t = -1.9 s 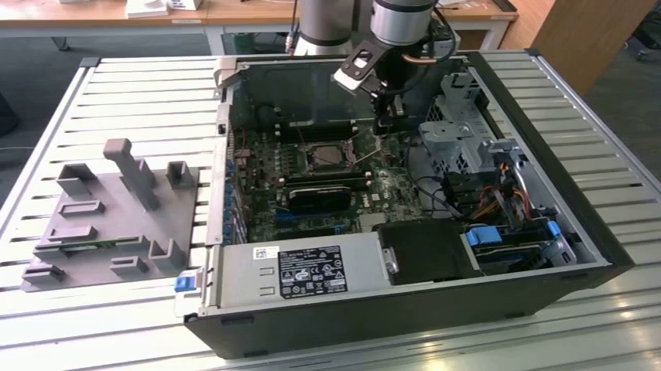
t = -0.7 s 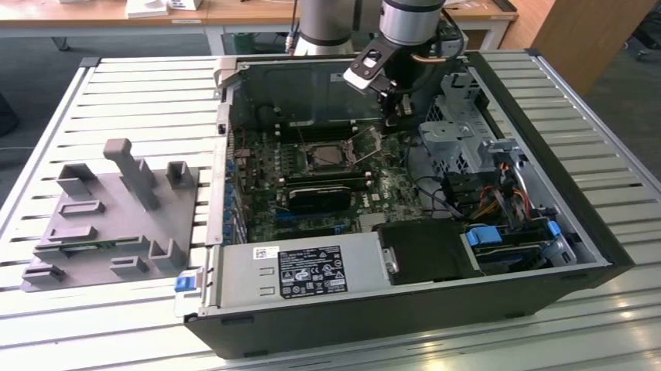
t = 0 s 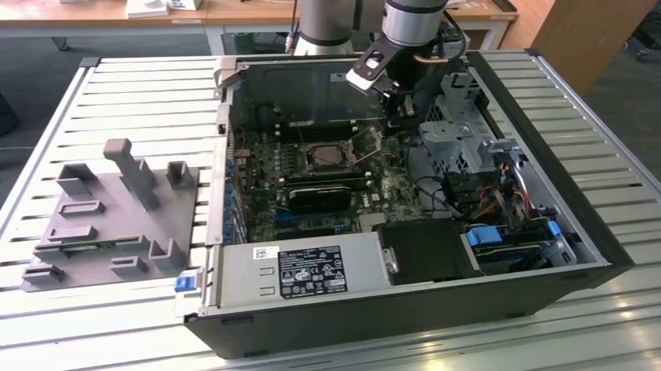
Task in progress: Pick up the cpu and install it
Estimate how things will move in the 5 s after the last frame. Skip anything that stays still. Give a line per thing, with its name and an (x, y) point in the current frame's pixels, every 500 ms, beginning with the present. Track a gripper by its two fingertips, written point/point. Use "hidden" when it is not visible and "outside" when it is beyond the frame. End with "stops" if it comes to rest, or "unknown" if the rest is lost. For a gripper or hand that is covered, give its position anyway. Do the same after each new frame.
gripper: (389, 143)/(389, 142) (389, 146)/(389, 145) (387, 146)/(387, 146) (384, 146)/(384, 146) (384, 146)/(384, 146) (383, 146)/(383, 146) (381, 147)/(381, 146) (379, 147)/(379, 147) stops

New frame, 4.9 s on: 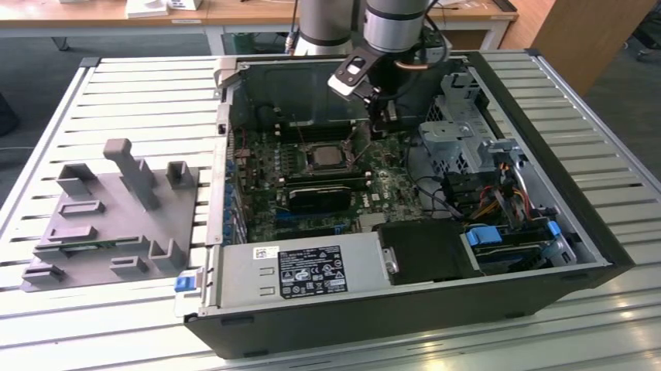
gripper: (375, 147)/(375, 147) (372, 147)/(372, 147) (371, 148)/(371, 147) (370, 147)/(370, 147) (369, 147)/(369, 147) (368, 147)/(367, 147) (366, 147)/(366, 147) (364, 147)/(364, 147) stops

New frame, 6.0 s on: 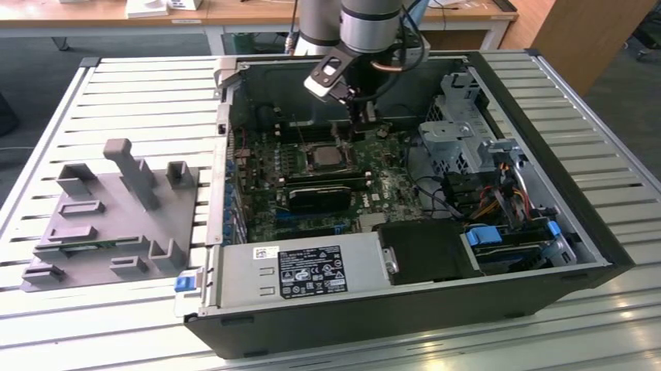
metal CPU socket load plate: (342, 141) (329, 153) stops
gripper: (358, 149)/(357, 148) (356, 149)/(356, 149) (354, 149)/(354, 149) (352, 149)/(352, 149) (351, 150)/(351, 149) (349, 150)/(349, 150) (348, 150)/(347, 150) (345, 150)/(345, 150) (344, 151)/(344, 150) (341, 151)/(341, 151) (335, 151)/(335, 151)

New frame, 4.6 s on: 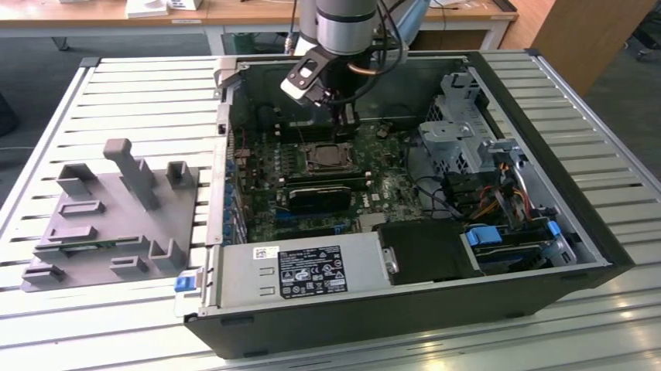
gripper: (340, 151)/(340, 151) (334, 152)/(334, 151) (332, 152)/(332, 151) (332, 147)/(332, 147) (332, 139)/(332, 139) stops

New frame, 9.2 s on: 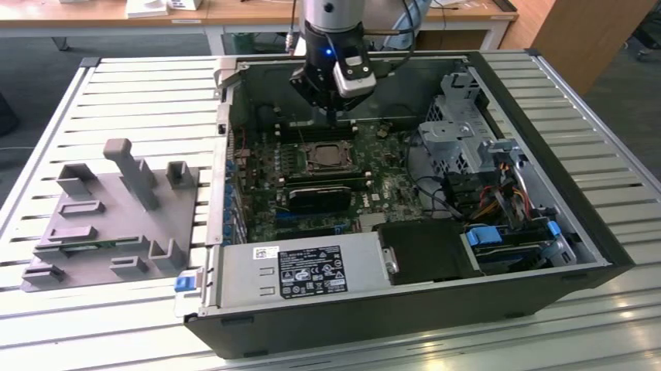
gripper: (333, 135)/(332, 135) (332, 135)/(332, 135) (332, 135)/(332, 135) (331, 135)/(330, 135) (330, 135)/(329, 135) (324, 135)/(323, 135) (320, 136)/(320, 136) (319, 136)/(318, 136) stops

